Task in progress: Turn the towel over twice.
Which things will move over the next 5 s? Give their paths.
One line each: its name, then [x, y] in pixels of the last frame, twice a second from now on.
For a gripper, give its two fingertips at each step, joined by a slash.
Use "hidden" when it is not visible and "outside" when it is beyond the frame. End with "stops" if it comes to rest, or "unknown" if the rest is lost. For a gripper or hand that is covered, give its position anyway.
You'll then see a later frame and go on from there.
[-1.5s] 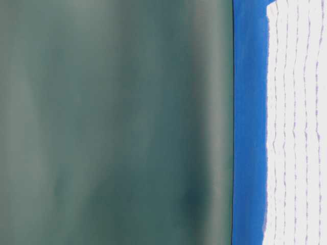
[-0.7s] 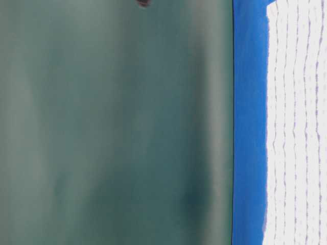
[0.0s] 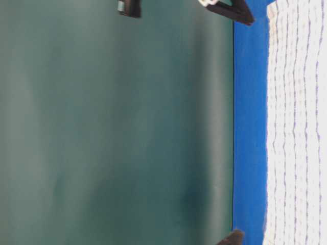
blue-striped white towel: [309, 125] [309, 125] [309, 125] [275, 122] [194, 115] [170, 117] [232, 120] [287, 122] [303, 122] [306, 122] [306, 122]
left gripper: [243, 234]/[238, 231] [256, 235]/[252, 231] [268, 235]/[265, 231] [185, 215]/[183, 212] [110, 211]/[107, 208] [92, 219]/[89, 216] outside outside outside outside outside
right gripper: [250, 24]/[253, 20] [260, 24]/[262, 20] [268, 24]/[271, 20] [190, 30]/[193, 26] [109, 23]/[112, 20] [84, 16]/[87, 13] outside outside outside outside outside

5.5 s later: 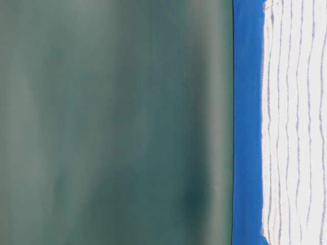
blue-striped white towel: [306, 122] [306, 122] [306, 122] [306, 122] [306, 122] [306, 122] [290, 121] [245, 115] [186, 109] [182, 113] [221, 116]
left gripper: outside outside outside [230, 225]/[215, 227] [247, 223]/[237, 222] [264, 220]/[260, 217] [235, 216]/[232, 212] [165, 206]/[163, 203] [116, 203]/[113, 199] [126, 209]/[124, 205] [183, 227]/[181, 223]
right gripper: outside outside outside [221, 13]/[225, 9] [241, 16]/[245, 12] [262, 19]/[265, 15] [236, 18]/[238, 15] [166, 14]/[168, 11] [109, 7]/[112, 4] [110, 1]/[112, 1] outside

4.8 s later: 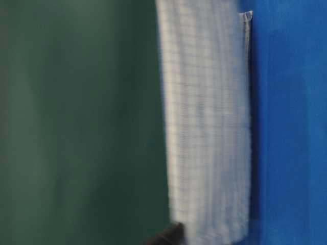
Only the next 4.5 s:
blue-striped white towel: [208, 115] [244, 118] [280, 122] [302, 124] stops
left gripper: [183, 227]/[181, 223] outside outside outside outside [125, 242]/[118, 240] outside outside outside outside

